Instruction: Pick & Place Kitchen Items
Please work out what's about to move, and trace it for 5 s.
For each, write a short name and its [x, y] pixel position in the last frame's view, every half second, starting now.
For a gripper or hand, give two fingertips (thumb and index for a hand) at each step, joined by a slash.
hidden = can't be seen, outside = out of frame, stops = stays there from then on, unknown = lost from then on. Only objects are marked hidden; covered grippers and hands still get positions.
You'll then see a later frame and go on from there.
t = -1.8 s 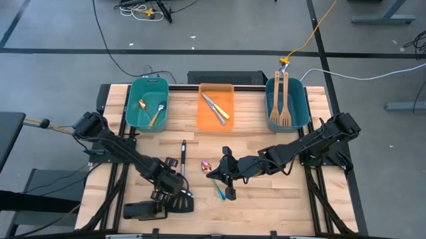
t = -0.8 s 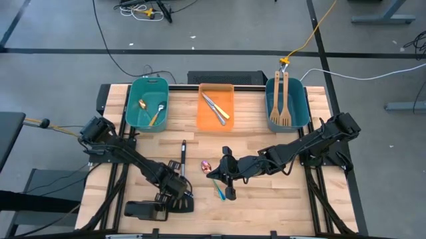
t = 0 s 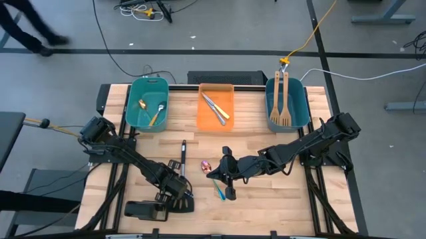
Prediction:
silver table knife: [179, 188] [180, 186] [181, 182] [182, 177] [185, 166] [191, 144] [197, 123] [204, 107] [212, 94] stops
hand on the left: outside [47, 3]/[44, 7] outside outside outside outside [212, 9]/[210, 14] [229, 10]/[227, 15] [252, 11]/[249, 16] outside outside
robot's left gripper: [174, 183]/[173, 186] [174, 183]/[173, 185] [173, 181]/[173, 183] [174, 176]/[173, 178] [178, 167]/[178, 169] [186, 148]/[186, 151] [193, 125]/[193, 127] [202, 107]/[203, 108] [210, 100]/[211, 101] [213, 98]/[214, 99] [211, 95]/[212, 96]

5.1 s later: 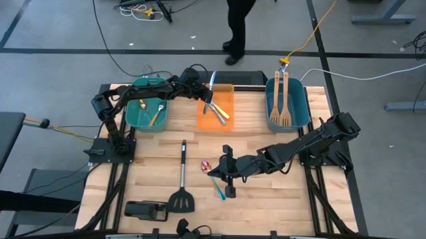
silver table knife: [210, 92] [210, 95] [211, 100] [214, 106] [216, 112] stops
hand on the left: outside outside outside outside [324, 66]/[320, 72] [357, 89]/[351, 94] [385, 134]/[378, 138] [403, 146]/[396, 149] [404, 112]/[399, 116] [380, 92]/[375, 96] [326, 52]/[322, 56]
robot's left gripper: [210, 95]/[211, 96] [209, 98]/[210, 98] [209, 101]/[210, 102] [209, 101]/[211, 101] [209, 101]/[213, 103] [211, 106]/[215, 109] [199, 125]/[201, 131] [190, 146]/[186, 154] [189, 161]/[182, 166] [187, 171]/[181, 174] [187, 176]/[180, 179]

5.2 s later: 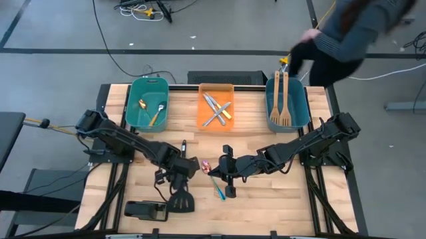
black slotted spatula: [182, 181] [182, 181] [182, 181] [182, 181] [182, 181] [184, 181] [186, 182] [188, 179] [189, 169] [192, 164] [194, 162]
hand on the left: [306, 36]/[302, 41] [259, 13]/[256, 19] [216, 8]/[214, 13] outside outside outside [28, 21]/[25, 26] [33, 33]/[35, 38] outside outside outside
robot's left gripper: [187, 176]/[180, 179] [186, 177]/[179, 179] [185, 177]/[178, 178] [185, 177]/[178, 178] [183, 177]/[180, 178] [184, 177]/[181, 178] [186, 177]/[183, 179] [189, 177]/[187, 180] [200, 172]/[197, 176] [203, 166]/[201, 170] [204, 163]/[202, 168]
robot's right gripper: [208, 175]/[208, 174] [208, 175]/[208, 174] [208, 175]/[208, 174] [208, 175]/[208, 174] [208, 175]/[208, 174] [208, 175]/[208, 174] [209, 175]/[209, 174] [208, 175]/[208, 174] [206, 167]/[206, 166] [204, 169]/[205, 164] [203, 171]/[204, 161]

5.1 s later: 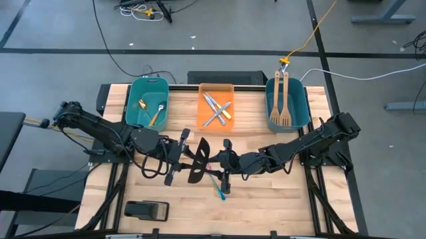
black slotted spatula: [194, 162] [199, 161] [203, 161] [208, 158] [211, 150] [215, 141] [222, 129] [233, 110] [245, 91] [261, 79] [279, 79]
robot's left gripper: [204, 163]/[202, 168] [204, 163]/[203, 167] [209, 164]/[207, 168] [211, 164]/[209, 168] [209, 161]/[208, 166] [198, 161]/[196, 166] [191, 165]/[189, 169] [192, 167]/[191, 172] stops
robot's right gripper: [203, 171]/[204, 161] [197, 171]/[198, 161] [195, 168]/[196, 160] [195, 167]/[195, 163] [197, 164]/[197, 161] [207, 153]/[209, 150] [219, 141]/[221, 138] [233, 119]/[236, 116] [247, 104]/[249, 102] [257, 93]/[260, 91] [277, 91]/[279, 91]

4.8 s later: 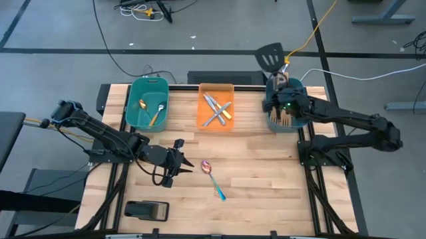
black slotted spatula: [275, 78] [285, 82] [286, 87] [285, 89] [284, 91] stops
robot's right gripper: [269, 92]/[271, 91] [281, 93]/[284, 92] [282, 98]/[285, 98] [282, 101]/[288, 100] [270, 96]/[274, 95] [251, 114]/[252, 112] [229, 146]/[229, 143] [220, 168]/[221, 166] [214, 181]/[215, 179] [213, 185]/[214, 183] [214, 181]/[215, 179]

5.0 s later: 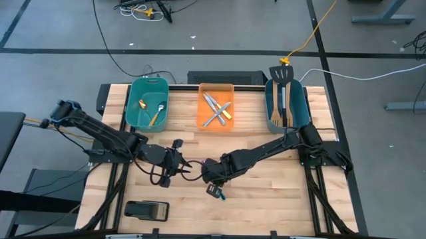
iridescent spoon: [213, 179] [213, 179] [213, 179] [213, 180] [213, 181] [214, 181] [217, 179] [219, 178] [218, 175] [214, 166] [208, 155]
robot's left gripper: [192, 168]/[190, 173] [185, 163]/[183, 168] [184, 163]/[183, 168] [184, 163]/[182, 168] [183, 163]/[182, 168] [183, 163]/[182, 168] [183, 163]/[182, 168] [183, 163]/[182, 168] [183, 163]/[182, 168] [184, 163]/[182, 168] [186, 161]/[185, 165]
robot's right gripper: [214, 181]/[215, 179] [213, 180]/[214, 178] [211, 179]/[212, 176] [211, 179]/[212, 177] [210, 180]/[211, 178] [214, 180]/[215, 178] [217, 178]/[219, 176] [219, 177]/[219, 175] [219, 174]/[219, 174] [214, 161]/[214, 160] [206, 153]/[207, 153]

